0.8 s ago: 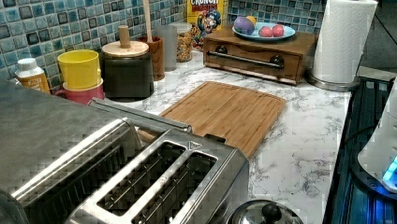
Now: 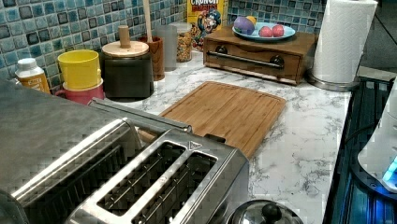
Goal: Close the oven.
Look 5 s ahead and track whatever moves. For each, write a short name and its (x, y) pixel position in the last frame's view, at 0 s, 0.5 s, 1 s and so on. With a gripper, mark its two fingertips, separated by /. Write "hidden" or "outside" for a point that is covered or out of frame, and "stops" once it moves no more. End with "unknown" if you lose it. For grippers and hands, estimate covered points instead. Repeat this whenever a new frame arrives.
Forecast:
black robot gripper: outside (156, 37)/(153, 35) (160, 63)/(157, 61) (153, 73)/(151, 71) (153, 92)/(150, 90) (152, 108)/(148, 106) (148, 112)/(144, 110) (145, 116)/(141, 114) (147, 117)/(142, 115) (146, 115)/(141, 113) (145, 110)/(140, 108)

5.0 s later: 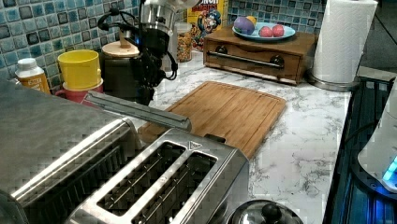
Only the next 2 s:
glass oven door with metal handle: (127, 124) (121, 118) (110, 114) (100, 115) (94, 116)
black robot gripper: (145, 110)/(140, 108) (128, 93)/(123, 91) (104, 87)/(99, 85) (96, 92)/(90, 90) (91, 95)/(84, 93)

